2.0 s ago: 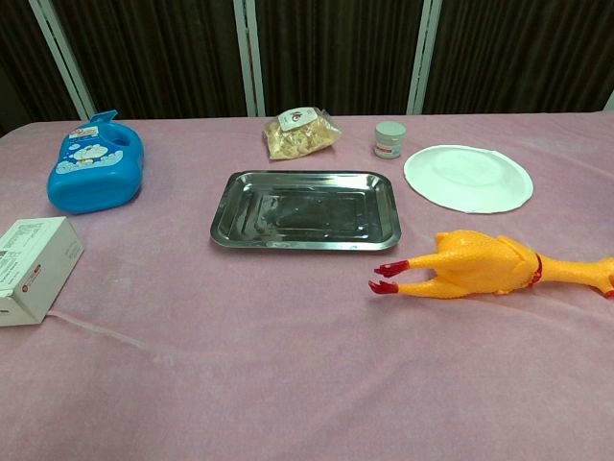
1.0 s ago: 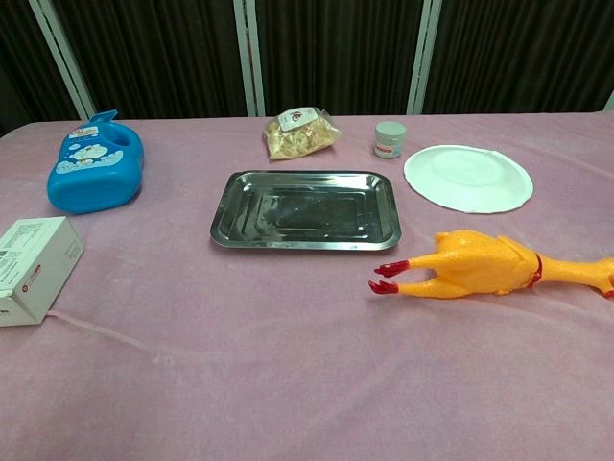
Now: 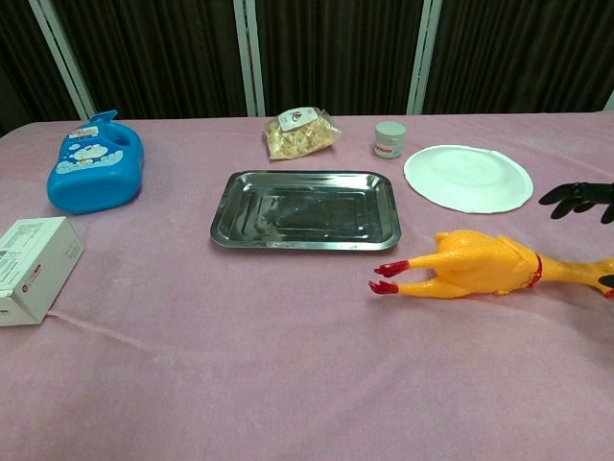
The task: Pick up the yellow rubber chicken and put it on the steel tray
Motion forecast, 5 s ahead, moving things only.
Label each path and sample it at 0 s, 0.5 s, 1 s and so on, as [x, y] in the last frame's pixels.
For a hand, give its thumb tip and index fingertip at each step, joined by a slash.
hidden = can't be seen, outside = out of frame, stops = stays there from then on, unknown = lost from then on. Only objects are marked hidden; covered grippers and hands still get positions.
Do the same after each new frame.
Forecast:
yellow rubber chicken: [501, 267] [501, 267] [501, 265] [492, 252] [480, 245] [443, 188] [386, 188] [359, 203] [340, 202] [336, 197] [339, 191]
left robot hand: outside outside outside outside outside [30, 213]/[91, 65] [176, 205]/[233, 61] [231, 231]/[288, 99] [261, 211]/[297, 145] [271, 197]/[298, 147] [266, 208]/[296, 102]
right robot hand: [600, 280]/[540, 202] [585, 286]/[541, 235] [573, 287]/[553, 261] [569, 277]/[557, 250] [570, 257]/[559, 231] [535, 208]/[521, 179] [484, 207]/[466, 176] [450, 227]/[436, 193] [432, 227]/[420, 193] [428, 227]/[416, 193] [429, 221]/[419, 188]

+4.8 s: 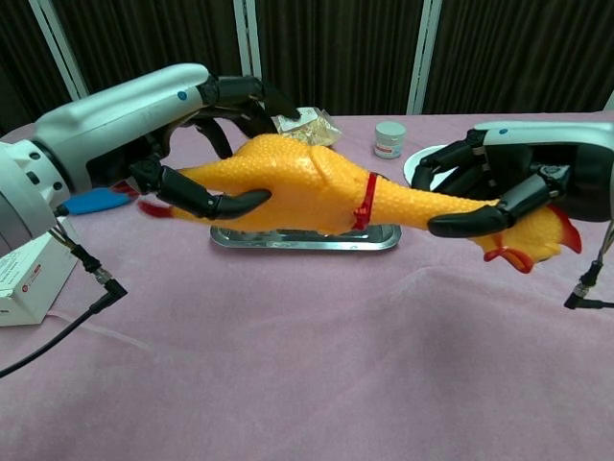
yellow rubber chicken: [339, 192] [341, 190] [339, 185] [343, 188] [363, 189] [396, 157] [375, 141] [329, 172] [318, 190] [319, 205] [316, 208]
left robot hand: [270, 194]/[297, 116] [261, 229]/[294, 80] [274, 192]/[293, 133] [279, 197]/[301, 136] [265, 200]/[281, 71] [194, 200]/[220, 37] [101, 202]/[135, 37] [25, 195]/[53, 34] [7, 193]/[32, 38] [10, 185]/[27, 29] outside
right robot hand: [430, 225]/[419, 191] [428, 216]/[419, 183] [429, 215]/[418, 181] [436, 224]/[424, 188] [451, 218]/[440, 184] [466, 178]/[461, 150] [430, 156]/[431, 134] [374, 182]/[378, 164] [361, 202]/[365, 184] [367, 208]/[358, 149] [458, 134]/[447, 63]

